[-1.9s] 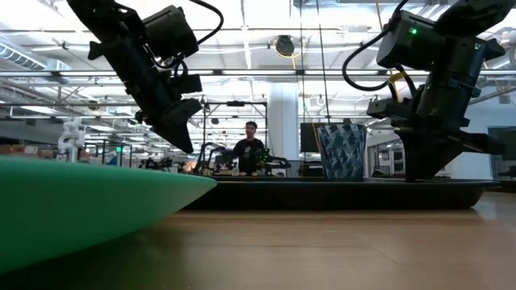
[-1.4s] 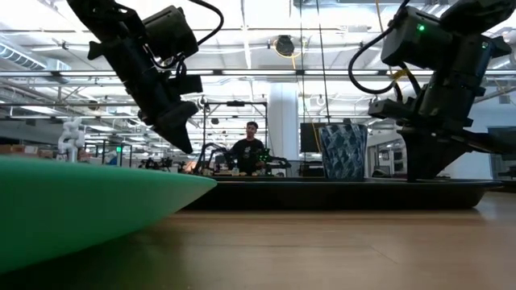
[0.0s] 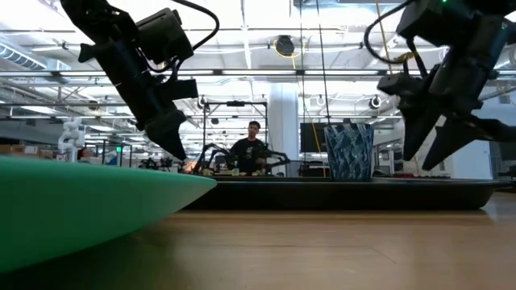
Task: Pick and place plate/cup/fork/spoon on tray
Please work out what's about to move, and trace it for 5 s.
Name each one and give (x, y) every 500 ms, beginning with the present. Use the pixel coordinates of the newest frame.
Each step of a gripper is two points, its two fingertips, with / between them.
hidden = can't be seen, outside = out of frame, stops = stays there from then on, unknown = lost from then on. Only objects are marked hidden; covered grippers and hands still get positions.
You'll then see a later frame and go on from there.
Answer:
robot's left gripper: (184, 158)/(185, 159) (197, 149)/(198, 150) (238, 93)/(239, 91) (170, 112)/(167, 109) (173, 104)/(171, 102) (97, 124)/(79, 99) (18, 125)/(0, 68) outside outside outside outside
robot's right gripper: (408, 154)/(425, 162) (424, 104)/(436, 121) (424, 31)/(421, 59) outside/(411, 13) (387, 55)/(391, 90) (385, 47)/(383, 82) (375, 62)/(367, 90) (353, 84)/(348, 107) stops

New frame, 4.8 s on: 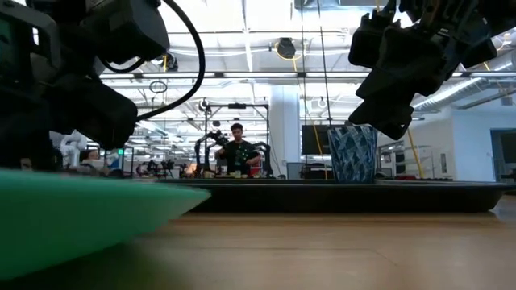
green plate: (73, 215) (94, 164) (181, 129) (266, 143) (269, 167) (280, 180) stops
robot's left gripper: outside outside (146, 80)/(146, 80) (209, 126)/(209, 126) (201, 157)/(202, 156) (217, 158)/(222, 152) (203, 154)/(207, 147) (187, 133)/(189, 128) (237, 132)/(236, 131) (234, 173)/(234, 174) (221, 177)/(221, 179)
robot's right gripper: (357, 84)/(352, 108) (357, 87)/(352, 109) outside/(355, 28) outside outside outside outside outside/(345, 5) outside/(346, 8) stops

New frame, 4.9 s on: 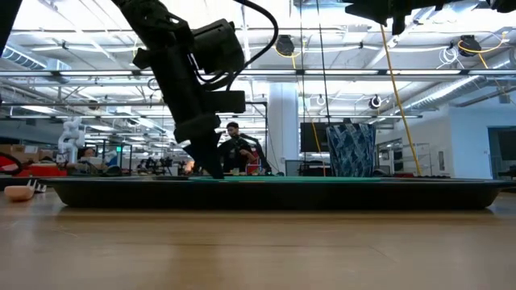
fork with peach handle: (24, 192) (24, 192) (24, 192) (24, 192) (24, 192) (24, 192) (24, 192) (24, 192) (23, 192) (50, 185) (89, 150)
robot's left gripper: (221, 178)/(221, 180) (220, 176)/(221, 178) (158, 136)/(161, 135) (125, 139)/(131, 139) (98, 136)/(89, 136) (51, 139)/(34, 137) (36, 170)/(20, 169) (33, 182)/(16, 180) (29, 198)/(12, 197) (37, 190)/(32, 189) (95, 149)/(91, 149)
robot's right gripper: outside/(346, 10) outside/(346, 10) (344, 0)/(346, 10) (344, 12)/(346, 20) (344, 14)/(346, 19) (347, 34)/(349, 39) (349, 36)/(351, 42) (348, 27)/(353, 30) stops

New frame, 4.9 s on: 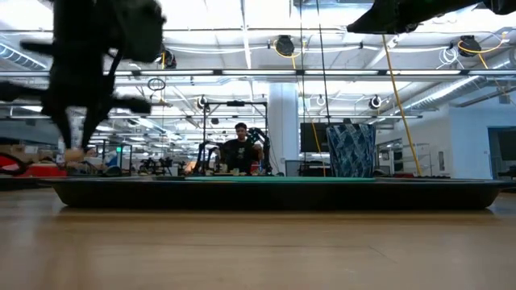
fork with peach handle: (77, 157) (136, 122) (142, 150) (147, 179) (151, 184) stops
robot's left gripper: (76, 159)/(72, 159) (151, 136)/(148, 136) (154, 171)/(151, 171) (150, 189)/(143, 189) (146, 188)/(139, 187) (147, 189)/(136, 188) (162, 179)/(142, 178) (207, 104)/(191, 114) (275, 24)/(279, 19) (275, 31)/(280, 22) (237, 7)/outside
robot's right gripper: (349, 29)/(354, 31) (349, 34)/(355, 36) (350, 43)/(356, 45) (350, 41)/(356, 43) (350, 39)/(355, 41) (350, 39)/(355, 40) (350, 38)/(355, 40) (349, 37)/(355, 39) (343, 20)/(343, 25) (344, 35)/(346, 39) (367, 83)/(371, 86)

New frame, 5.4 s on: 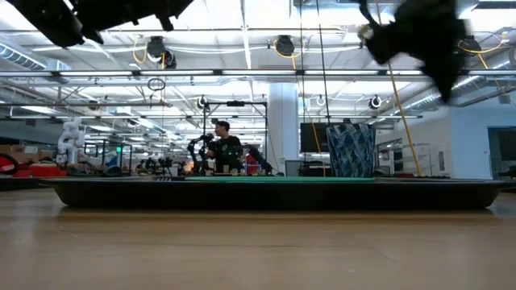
metal spoon: hidden hidden hidden hidden hidden hidden hidden (244, 70) (194, 73) (176, 106) (173, 125)
robot's left gripper: outside outside outside outside (212, 0)/outside (212, 0)/outside outside outside outside outside outside
robot's right gripper: (444, 93)/(448, 100) outside outside outside outside outside (339, 26)/(339, 27) (247, 57)/(247, 57) (203, 58)/(203, 58) (183, 98)/(183, 98) (188, 109)/(188, 109)

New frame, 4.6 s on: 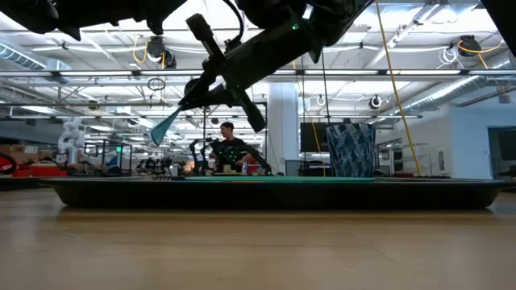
metal spoon: (175, 114) (173, 128) (163, 148) (168, 155) hidden hidden hidden hidden hidden hidden hidden
robot's left gripper: outside outside outside outside outside outside (194, 20)/(192, 13) (190, 70)/(192, 66) (192, 129)/(194, 126) (203, 160)/(205, 156) (201, 174)/(200, 172)
robot's right gripper: (186, 100)/(186, 100) (182, 115)/(182, 115) (173, 133)/(173, 133) (178, 140)/(179, 141) (184, 150)/(191, 159) (177, 136)/(184, 145) (185, 100)/(189, 105) (236, 19)/(237, 23) outside outside outside

